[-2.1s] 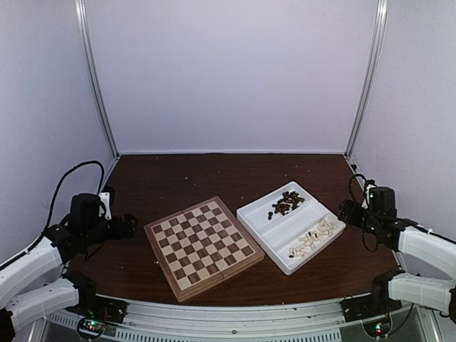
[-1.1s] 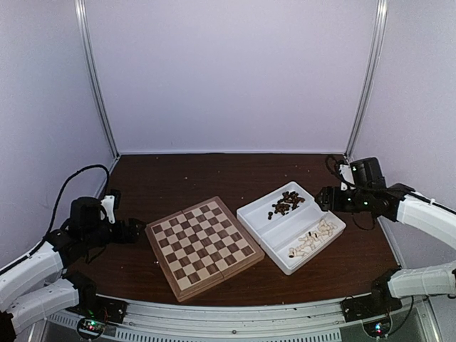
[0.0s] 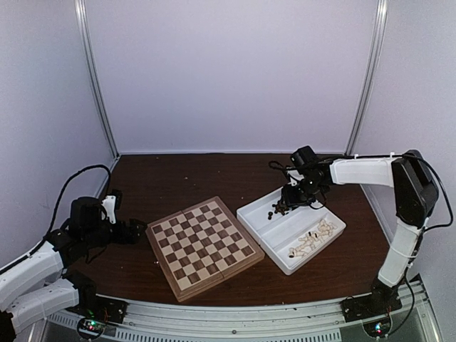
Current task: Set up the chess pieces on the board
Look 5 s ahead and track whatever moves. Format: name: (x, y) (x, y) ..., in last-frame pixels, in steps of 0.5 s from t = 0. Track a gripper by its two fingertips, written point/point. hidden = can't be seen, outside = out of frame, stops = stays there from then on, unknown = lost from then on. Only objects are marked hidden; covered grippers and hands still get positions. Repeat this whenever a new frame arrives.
dark chess bishop: (279, 208) (279, 208) (279, 208) (276, 210) (245, 233) (241, 249) stops
robot's left gripper: (125, 223)/(146, 225) (126, 224)/(147, 226) (127, 223)/(148, 226) (140, 224)/(157, 230) (139, 221)/(157, 228) (133, 219)/(153, 227) stops
robot's right gripper: (281, 205)/(291, 204) (282, 207)/(285, 207) (287, 199)/(290, 198) (277, 216)/(280, 215) (249, 235)/(251, 234) (244, 251)/(246, 249) (246, 252)/(249, 250) (240, 255)/(250, 246) (244, 246)/(254, 237) (237, 245)/(244, 238) (238, 248)/(243, 244)

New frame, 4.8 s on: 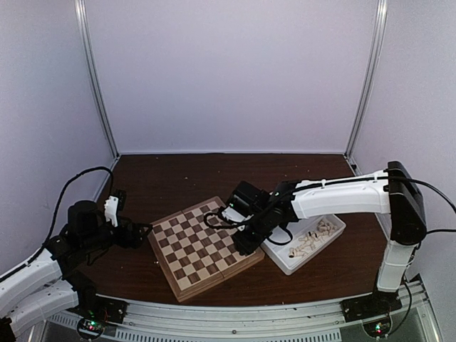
dark chess bishop: (242, 252) (242, 252) hidden hidden hidden hidden hidden (237, 234) stops
robot's right gripper: (237, 249)/(244, 243) (239, 248)/(242, 245) (241, 251)/(243, 248) (239, 239)/(241, 236) (236, 236)/(239, 233) (236, 233)/(239, 230) (232, 237)/(242, 227) (239, 212)/(253, 202) (268, 193)/(277, 190) (268, 204)/(276, 202) (268, 212)/(275, 211)

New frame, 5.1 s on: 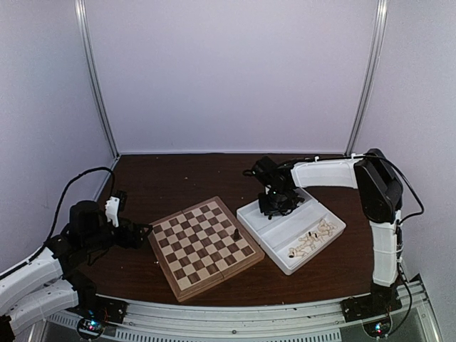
dark chess pawn: (270, 215) (269, 213) (266, 205) (249, 225) (231, 243) (202, 235) (194, 226) (193, 226) (193, 226) hidden (177, 217)
robot's left gripper: (132, 222)/(152, 228) (133, 223)/(153, 229) (134, 224)/(154, 230) (149, 210)/(165, 218) (169, 218)/(182, 235) (192, 213)/(201, 244) (198, 213)/(202, 231) (196, 214)/(199, 230) (197, 217)/(199, 227) (195, 217)/(198, 226) (181, 209)/(185, 215)
robot's right gripper: (268, 212)/(275, 211) (266, 213)/(271, 213) (266, 196)/(270, 196) (240, 220)/(243, 219) (227, 241)/(231, 241) (195, 229)/(199, 230) (187, 220)/(190, 221) (188, 221)/(191, 222) (188, 221)/(192, 223) (192, 219)/(201, 224) (206, 214)/(219, 215)

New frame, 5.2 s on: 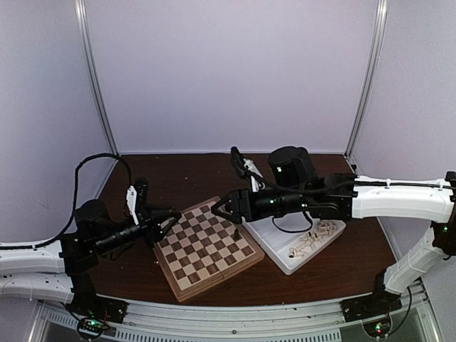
dark chess pawn: (177, 217) (178, 222) (189, 225) (203, 232) (221, 240) (223, 242) (220, 239) (219, 234) stops
robot's left gripper: (175, 209)/(180, 213) (175, 219)/(179, 220) (189, 225)/(194, 224) (199, 235)/(203, 232) (221, 244)/(224, 238) (224, 246)/(226, 241) (221, 242)/(223, 236) (222, 236)/(223, 230) (222, 237)/(224, 231) (224, 237)/(225, 230) (225, 234)/(226, 227)
robot's right gripper: (212, 210)/(226, 208) (220, 210)/(234, 203) (231, 205)/(246, 196) (234, 210)/(249, 201) (234, 233)/(246, 221) (230, 244)/(241, 233) (218, 247)/(227, 239) (215, 242)/(223, 236) (216, 240)/(222, 236) (217, 238)/(224, 234) (217, 232)/(221, 230)

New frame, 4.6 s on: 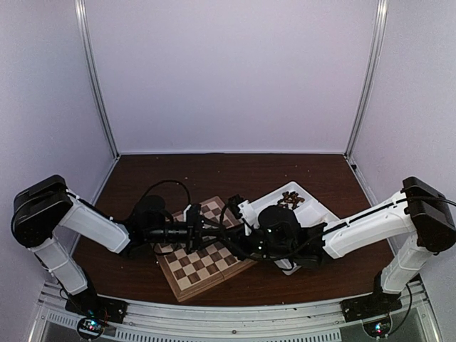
robot's left gripper: (224, 236)/(225, 229) (225, 234)/(226, 227) (216, 249)/(220, 226) (185, 222)/(195, 202) (171, 239)/(188, 226) (169, 240)/(187, 229) (167, 240)/(184, 230) stops
robot's right gripper: (217, 236)/(224, 232) (218, 232)/(221, 230) (218, 234)/(221, 232) (216, 245)/(219, 243) (215, 263)/(218, 260) (213, 263)/(224, 255) (215, 262)/(226, 254) (217, 259)/(223, 254) (219, 255)/(222, 253) (233, 247)/(236, 246) (237, 251)/(240, 249)

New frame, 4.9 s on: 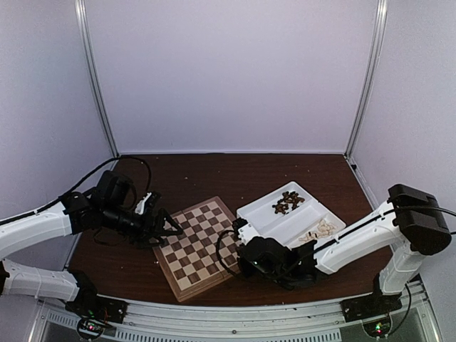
robot's left gripper: (165, 242)/(182, 232) (165, 242)/(182, 232) (165, 242)/(182, 232) (162, 242)/(179, 232) (151, 244)/(170, 235) (145, 244)/(165, 235) (146, 245)/(166, 236) (149, 244)/(170, 236) stops
robot's right gripper: (237, 250)/(240, 248) (237, 252)/(240, 250) (233, 253)/(242, 248) (230, 242)/(241, 235) (227, 223)/(238, 216) (263, 196)/(273, 193) (292, 191)/(302, 190) (297, 197)/(304, 196) (276, 198)/(282, 197) (274, 202)/(279, 198) (273, 205)/(276, 200)

